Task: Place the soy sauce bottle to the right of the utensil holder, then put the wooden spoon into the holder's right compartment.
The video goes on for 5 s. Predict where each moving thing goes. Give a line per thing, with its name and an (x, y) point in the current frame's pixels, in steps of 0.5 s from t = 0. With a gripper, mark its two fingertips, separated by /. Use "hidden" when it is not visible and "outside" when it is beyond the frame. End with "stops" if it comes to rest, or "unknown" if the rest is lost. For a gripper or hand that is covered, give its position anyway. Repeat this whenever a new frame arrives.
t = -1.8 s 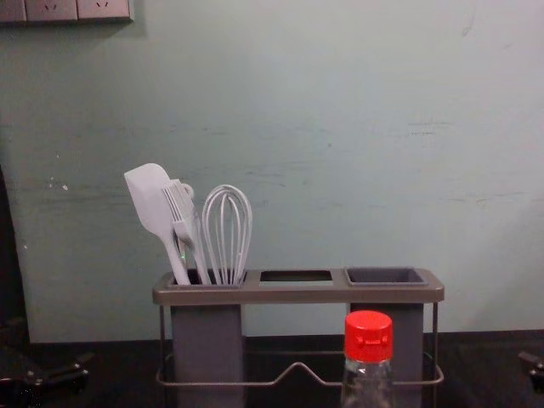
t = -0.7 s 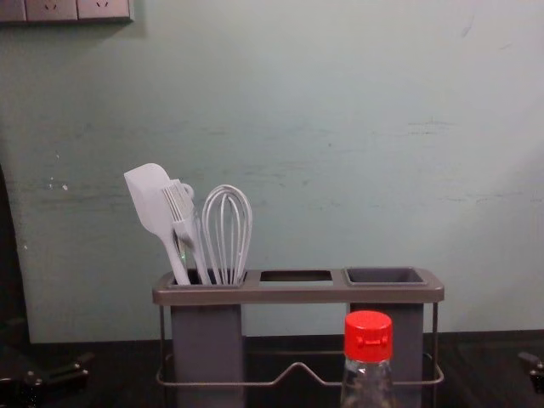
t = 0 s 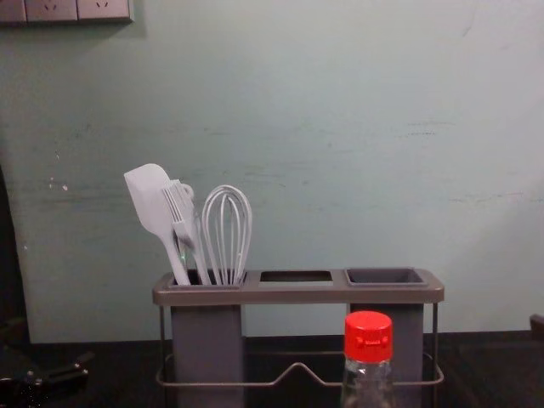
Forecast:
red-capped soy sauce bottle: (368, 364) (368, 364) (368, 364) (368, 364) (368, 364) (368, 364) (368, 364) (370, 362) (397, 354) (511, 346) (529, 343)
robot's right gripper: (537, 328)/outside outside (497, 378)/(526, 333) (389, 406)/(422, 348) (338, 373)/(378, 325) (324, 363)/(367, 318) (327, 356)/(363, 320) (339, 345)/(356, 328) (350, 325)/(367, 308) (481, 303)/(494, 285) (535, 284)/outside

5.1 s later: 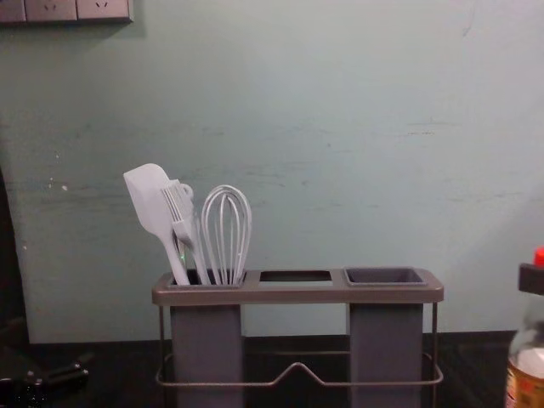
red-capped soy sauce bottle: (530, 342) (503, 337) (499, 339) stops
robot's right gripper: (528, 279)/(542, 266) (482, 275)/(498, 263) (475, 280)/(492, 269) (475, 281)/(492, 270) (466, 287)/(500, 264) (464, 291)/(507, 260) (489, 240)/(535, 213) (468, 188)/(506, 160) (306, 337)/(358, 284) outside outside

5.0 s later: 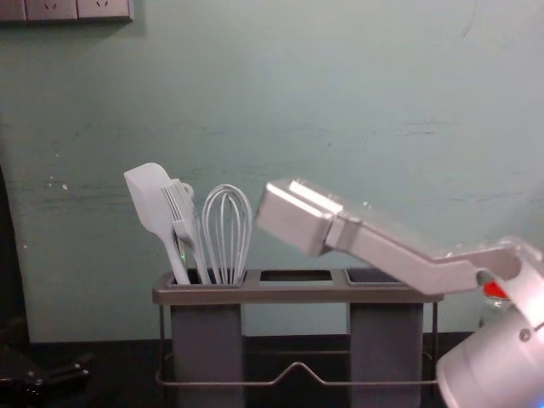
wooden spoon: hidden hidden hidden hidden hidden hidden hidden hidden (259, 372) (311, 253) (362, 134)
robot's right gripper: outside outside outside outside outside outside outside outside outside/(276, 384) (277, 182)/(328, 152) (307, 85)/(363, 59)

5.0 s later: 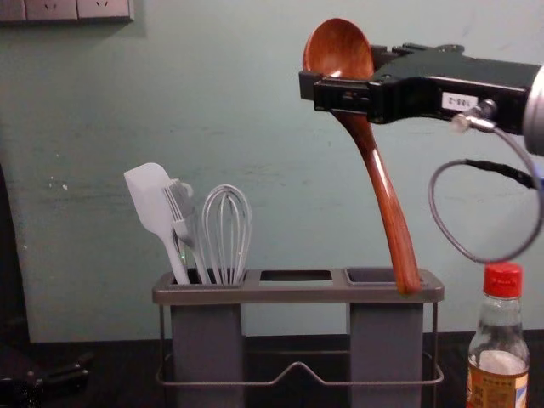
wooden spoon: (362, 134) (358, 142) (354, 149) (352, 160) (361, 195) (368, 208) (371, 242) (367, 253) (362, 260) (358, 265) (358, 266)
robot's right gripper: (307, 85)/(363, 59) (309, 73)/(365, 46) (309, 105)/(361, 78) (307, 121)/(359, 94) (317, 159)/(367, 132) (335, 175)/(383, 151) (343, 212)/(389, 186) (342, 230)/(388, 203) (339, 231)/(393, 199) (347, 213)/(404, 179) (420, 157)/(489, 122)

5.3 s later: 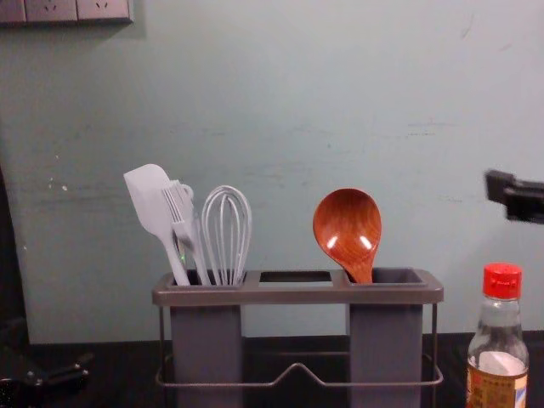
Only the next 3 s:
robot's right gripper: (485, 183)/outside outside outside (541, 373)/outside stops

